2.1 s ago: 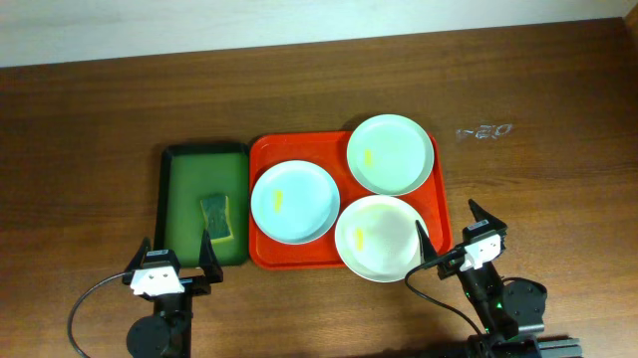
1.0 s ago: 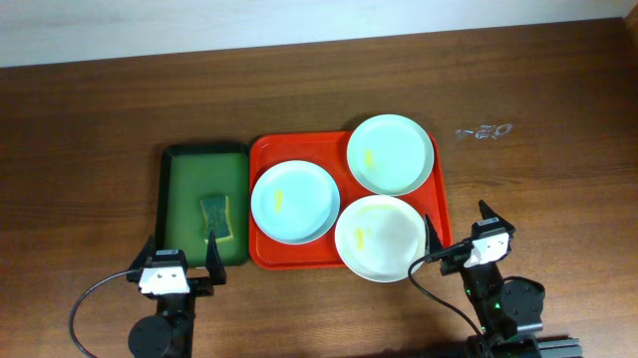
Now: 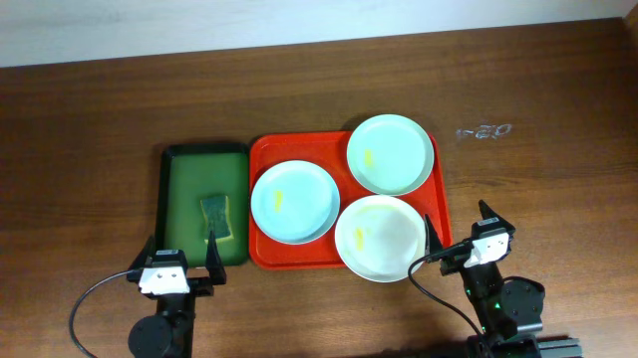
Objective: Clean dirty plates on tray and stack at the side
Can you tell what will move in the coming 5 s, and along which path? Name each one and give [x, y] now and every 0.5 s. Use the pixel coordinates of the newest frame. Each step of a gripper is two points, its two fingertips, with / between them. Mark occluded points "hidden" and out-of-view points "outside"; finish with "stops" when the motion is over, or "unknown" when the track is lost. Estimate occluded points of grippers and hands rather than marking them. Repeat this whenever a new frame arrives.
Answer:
robot's left gripper: [148, 238]/[203, 233] [102, 237]/[176, 237] [132, 179]/[195, 176] [178, 175]/[219, 169] [187, 163]/[208, 160] [189, 164]/[208, 161] [188, 171]/[212, 167] [188, 171]/[212, 167] [189, 171]/[211, 167] [206, 211]/[221, 208] [204, 214]/[220, 211]
robot's right gripper: [427, 216]/[477, 202] [439, 211]/[494, 196] [407, 152]/[453, 145] [344, 178]/[366, 172] [336, 183]/[343, 181] [337, 187]/[344, 186] [336, 193]/[339, 192] stops

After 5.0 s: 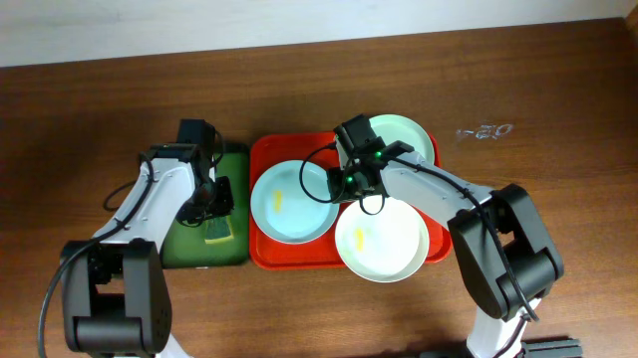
green and yellow sponge: [217, 219] [217, 219] [217, 219] [217, 220] [242, 203] [272, 181] [271, 185] [272, 193] [274, 199] [277, 197] [291, 203]
robot's left gripper: [204, 214]/[220, 211] [205, 214]/[220, 212] [207, 219]/[221, 217] [210, 219]/[220, 218] [200, 166]/[200, 166] [260, 163]/[260, 163] [270, 181]/[270, 181] [295, 194]/[295, 194] [279, 197]/[279, 197] [278, 191]/[278, 191] [295, 199]/[295, 199]

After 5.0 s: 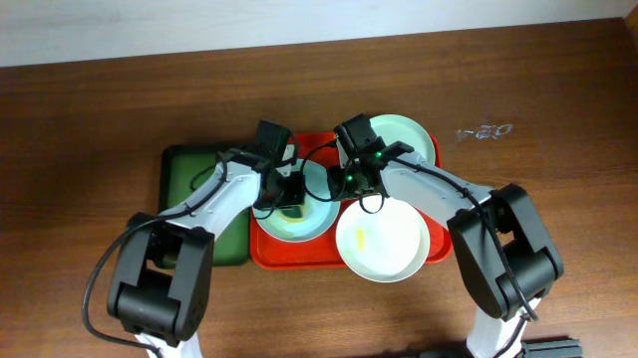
light blue plate: [296, 200] [296, 200] [296, 200] [296, 200] [296, 200] [296, 200] [296, 200] [296, 200] [295, 200] [284, 188] [256, 158]
green and yellow sponge: [291, 203] [276, 201] [285, 210] [284, 205] [282, 200] [286, 205] [289, 216] [251, 203] [203, 183] [176, 176] [179, 188]
robot's left gripper: [295, 199]/[295, 199] [275, 197]/[275, 197] [289, 207]/[289, 207] [299, 194]/[299, 194] [279, 195]/[279, 195] [302, 209]/[302, 209] [316, 216]/[316, 216] [262, 175]/[262, 175] [162, 171]/[162, 171] [183, 193]/[183, 193] [175, 193]/[175, 193]
robot's right gripper: [336, 188]/[336, 188] [336, 188]/[336, 188] [336, 188]/[336, 188] [336, 187]/[336, 187] [336, 187]/[336, 187] [336, 187]/[336, 187] [336, 188]/[336, 188] [336, 188]/[336, 188] [328, 187]/[340, 185] [336, 193]/[337, 193] [332, 151]/[332, 151]

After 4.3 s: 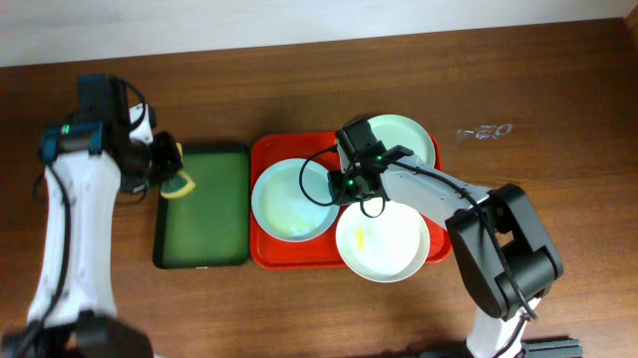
light blue plate: [295, 200] [267, 170] [240, 139] [220, 122] [231, 118] [380, 108] [492, 169] [491, 174] [489, 180] [489, 186] [490, 190]
green and yellow sponge: [174, 172] [177, 183] [181, 194] [182, 201] stops
robot's left gripper: [172, 168]/[172, 168] [177, 192]/[177, 192] stops
robot's right gripper: [332, 194]/[342, 192] [338, 180]/[338, 180] [280, 140]/[280, 140] [251, 92]/[251, 92] [243, 108]/[243, 108] [461, 112]/[461, 112] [523, 192]/[523, 192] [481, 184]/[483, 185] [458, 184]/[458, 184] [440, 191]/[456, 197] [421, 243]/[422, 244]

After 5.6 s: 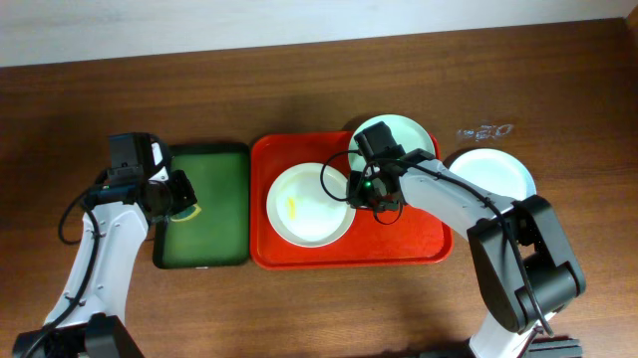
green and yellow sponge: [182, 201] [211, 190] [255, 184] [281, 184] [303, 189] [281, 194] [295, 194] [280, 187] [280, 198] [279, 206] [236, 198]
robot's left gripper: [175, 195]/[175, 195] [206, 192]/[206, 192] [262, 177]/[262, 177] [281, 181]/[281, 181] [307, 189]/[307, 189] [282, 192]/[282, 192] [288, 172]/[288, 172] [281, 186]/[281, 186] [276, 190]/[276, 190] [279, 191]/[279, 191] [264, 189]/[264, 189]
robot's right gripper: [351, 200]/[359, 201] [356, 202]/[356, 202] [353, 202]/[355, 202] [353, 202]/[353, 202] [354, 202]/[354, 202] [349, 206]/[349, 206] [347, 205]/[350, 205] [350, 201]/[351, 201] [345, 201]/[346, 201] stops

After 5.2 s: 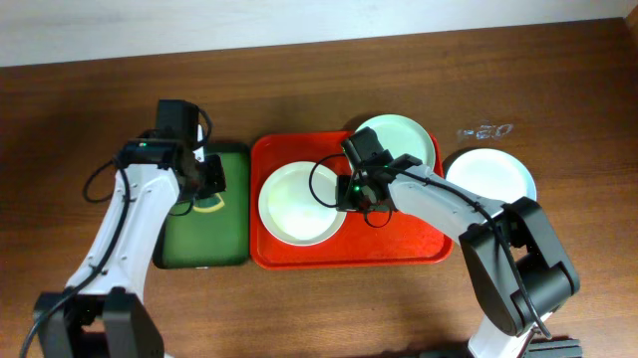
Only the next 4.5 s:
white plate: [303, 204] [300, 195] [297, 187] [294, 178] [260, 137] [272, 150] [295, 175] [287, 155] [278, 135] [229, 122]
green and yellow sponge: [208, 191] [211, 199] [214, 207] [216, 215] stops
robot's left gripper: [203, 185]/[203, 185] [202, 201]/[216, 198] [140, 182]/[197, 166] stops
robot's right gripper: [345, 202]/[345, 202] [342, 201]/[348, 202] [344, 202]/[347, 202] [338, 175]/[338, 175] [283, 111]/[283, 111] [303, 140]/[322, 133] [333, 175]/[346, 175] [330, 172]/[338, 172] [324, 130]/[324, 130] [255, 108]/[256, 107]

